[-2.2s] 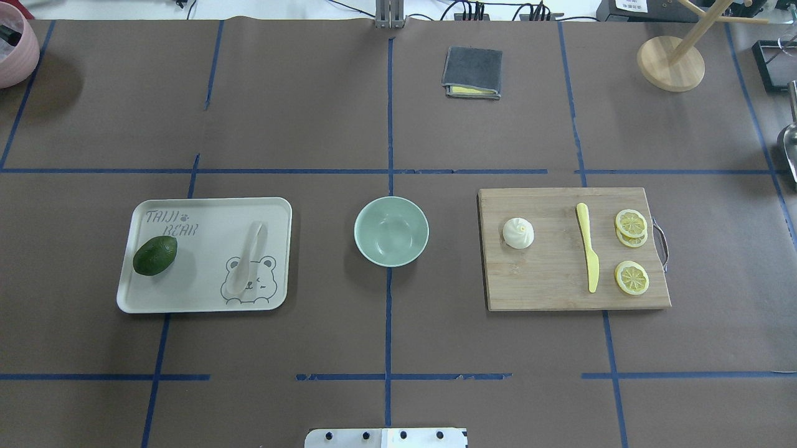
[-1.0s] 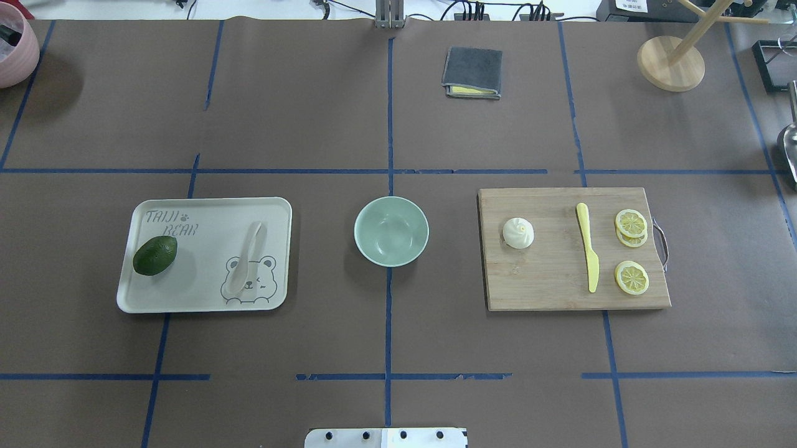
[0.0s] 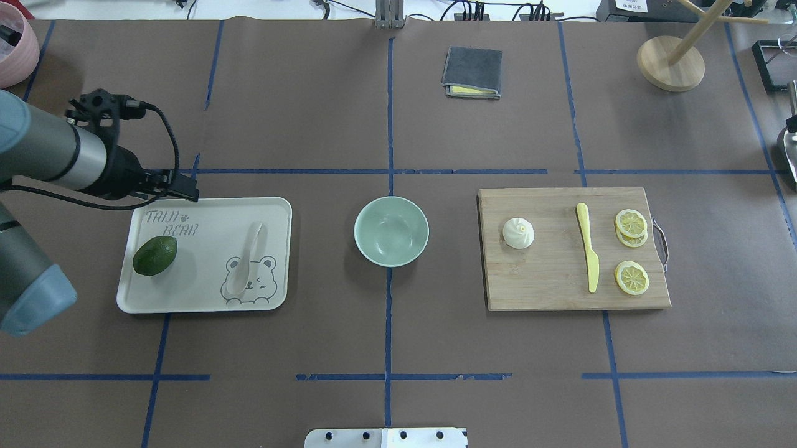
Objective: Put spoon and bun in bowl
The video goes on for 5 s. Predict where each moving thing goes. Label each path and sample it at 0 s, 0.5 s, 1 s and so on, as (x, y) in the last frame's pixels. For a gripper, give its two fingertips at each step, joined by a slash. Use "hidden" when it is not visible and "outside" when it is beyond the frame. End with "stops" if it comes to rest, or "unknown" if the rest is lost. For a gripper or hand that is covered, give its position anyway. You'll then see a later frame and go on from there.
white ceramic spoon: (245, 260) (245, 260) (245, 260) (245, 260) (246, 260) (244, 257) (237, 233) (257, 206) (293, 201) (312, 204) (341, 207)
robot's left gripper: (150, 193)/(196, 196) (209, 222)/(253, 223) (223, 236)/(266, 238) (231, 248)/(271, 250) (240, 250)/(265, 251) (248, 249)/(255, 249) (231, 218)/(239, 218) (257, 191)/(265, 190) (296, 190)/(304, 188) (307, 194)/(315, 191) (332, 199)/(340, 196)
robot's right gripper: (791, 127)/outside (743, 132)/(789, 141) (702, 148)/(750, 156) (688, 150)/(736, 158) (686, 150)/(734, 158) (677, 154)/(724, 161) (642, 166)/(690, 171) (559, 188)/(606, 192) (506, 223)/(552, 225) (503, 232)/(545, 234) (512, 235)/(528, 235)

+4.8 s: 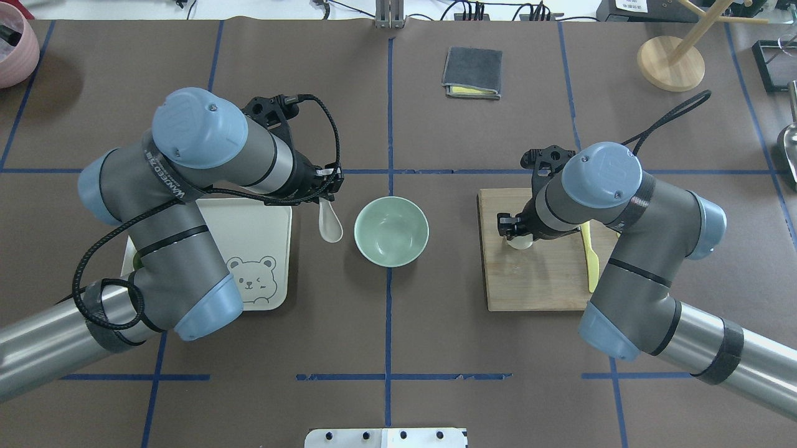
white ceramic spoon: (329, 208) (363, 207) (386, 212) (390, 223) stops
white steamed bun: (518, 233) (518, 232) (520, 227) (519, 218) (496, 202) (434, 195) (394, 206) (397, 211) (402, 220) (409, 233) (410, 234)
robot's left gripper: (321, 198)/(329, 195) (358, 198)/(365, 195) (377, 196)/(385, 193) (363, 192)/(396, 177) (313, 164)/(361, 148) (226, 139)/(277, 133) (165, 116)/(218, 117) (102, 97)/(156, 106) (54, 95)/(108, 110) (6, 84)/(61, 103) outside/(8, 115)
robot's right gripper: (507, 235)/(535, 235) (516, 233)/(522, 234) (517, 227)/(523, 227) (518, 218)/(523, 219) (484, 195)/(489, 195) (430, 190)/(435, 191) (390, 204)/(396, 204) (378, 211)/(398, 211) (364, 207)/(412, 207) (363, 206)/(414, 206) (378, 195)/(430, 197)

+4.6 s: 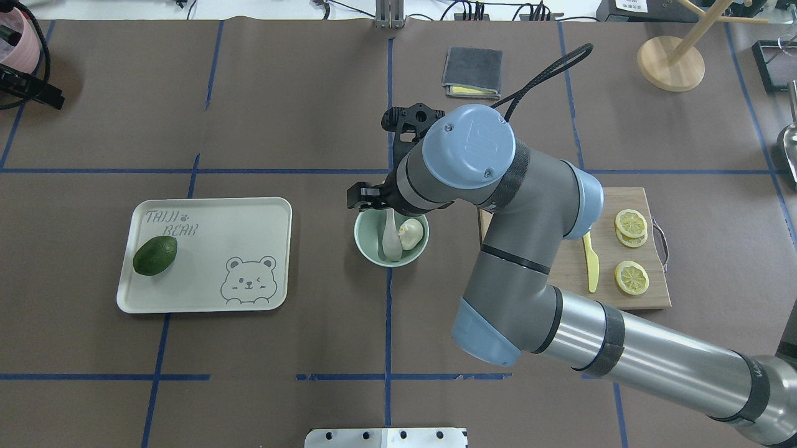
robot's left gripper: (2, 84)/(57, 103) outside/(0, 118) outside outside outside outside outside outside stops
robot's right gripper: (363, 206)/(414, 206) (383, 193)/(436, 194) (481, 168)/(533, 164) (628, 137)/(677, 129) (763, 140)/outside outside outside stops

